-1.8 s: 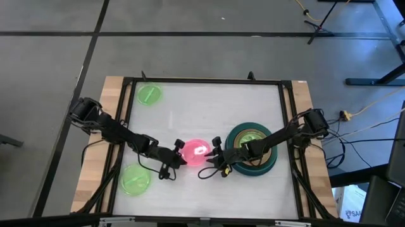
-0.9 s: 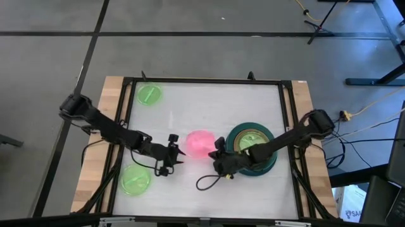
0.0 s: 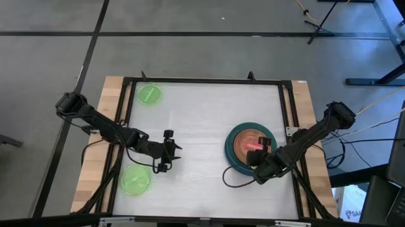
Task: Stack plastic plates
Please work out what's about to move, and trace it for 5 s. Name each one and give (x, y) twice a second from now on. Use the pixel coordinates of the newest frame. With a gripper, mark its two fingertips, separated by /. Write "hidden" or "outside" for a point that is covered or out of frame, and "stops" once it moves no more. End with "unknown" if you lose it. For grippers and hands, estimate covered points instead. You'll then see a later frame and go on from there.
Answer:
translucent green plastic plate: (149, 95) (149, 95) (149, 95) (149, 95) (149, 95) (149, 95) (149, 95) (174, 112) (197, 138) stops
robot's left gripper: (182, 149)/(181, 157) (182, 149)/(181, 157) (184, 142)/(184, 150) (166, 114)/(170, 120) (155, 101)/(159, 106) (155, 100)/(158, 105) (159, 102)/(159, 103) (175, 125)/(175, 125) (188, 150)/(188, 150) stops
robot's right gripper: (252, 156)/(252, 156) (252, 156)/(253, 153) (236, 157)/(237, 149) (223, 156)/(224, 148) (222, 153)/(224, 145) (222, 153)/(224, 145) (222, 153)/(224, 145) (221, 152)/(223, 141) (212, 153)/(212, 144) (204, 154)/(203, 149) (204, 152)/(204, 150)

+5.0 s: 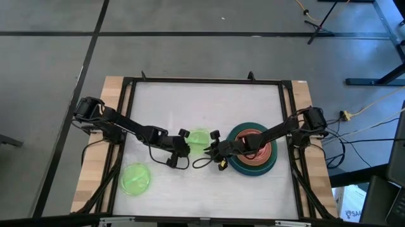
translucent green plastic plate: (198, 141) (198, 139) (206, 135) (232, 137) (254, 146) stops
translucent green plastic plate: (135, 179) (135, 179) (135, 179) (135, 179) (135, 179) (135, 179) (135, 179) (135, 179) (135, 179) (144, 181) (161, 176)
robot's left gripper: (190, 152)/(189, 152) (190, 152)/(190, 153) (189, 145)/(187, 151) (184, 140)/(183, 148) (184, 144)/(183, 152) (159, 161)/(158, 169) (145, 155)/(144, 162) (138, 156)/(139, 162) (138, 162)/(138, 167) (141, 165)/(141, 166) (159, 160)/(159, 160)
robot's right gripper: (204, 152)/(204, 150) (204, 148)/(204, 148) (207, 144)/(207, 144) (234, 151)/(234, 150) (248, 156)/(248, 156) (247, 159)/(249, 153) (238, 163)/(240, 156) (237, 161)/(239, 154) (237, 160)/(239, 153) (236, 161)/(238, 154) (224, 165)/(226, 157)

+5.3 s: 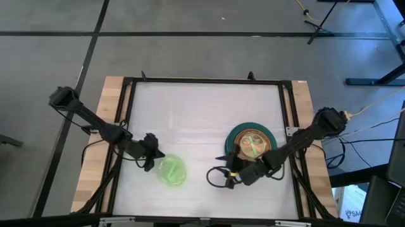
translucent green plastic plate: (171, 170) (176, 170) (179, 169) (178, 170) (183, 166) (188, 163) (208, 156) (239, 149) (252, 146) stops
robot's left gripper: (165, 156)/(165, 156) (174, 156)/(174, 157) (175, 154)/(175, 160) (175, 162)/(174, 167) stops
robot's right gripper: (215, 167)/(216, 159) (207, 168)/(209, 161) (203, 181)/(202, 172) (192, 185)/(190, 179) (189, 180)/(187, 176) (190, 175)/(190, 175) (208, 172)/(208, 172) (236, 165)/(236, 165) (253, 160)/(253, 160) (252, 158)/(252, 158) (250, 158)/(251, 155)

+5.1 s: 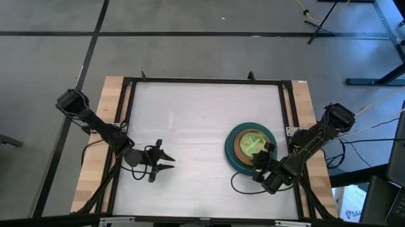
robot's left gripper: (175, 161)/(174, 167) (175, 161)/(175, 166) (188, 144)/(187, 149) (173, 128)/(173, 131) (161, 128)/(161, 128) (156, 128)/(155, 128) (159, 134)/(159, 134) (160, 129)/(160, 130) stops
robot's right gripper: (250, 159)/(251, 155) (243, 161)/(246, 154) (230, 148)/(231, 143) (235, 139)/(235, 138) (249, 137)/(249, 137) (256, 136)/(256, 135) (257, 134)/(257, 134) (256, 137)/(256, 137) stops

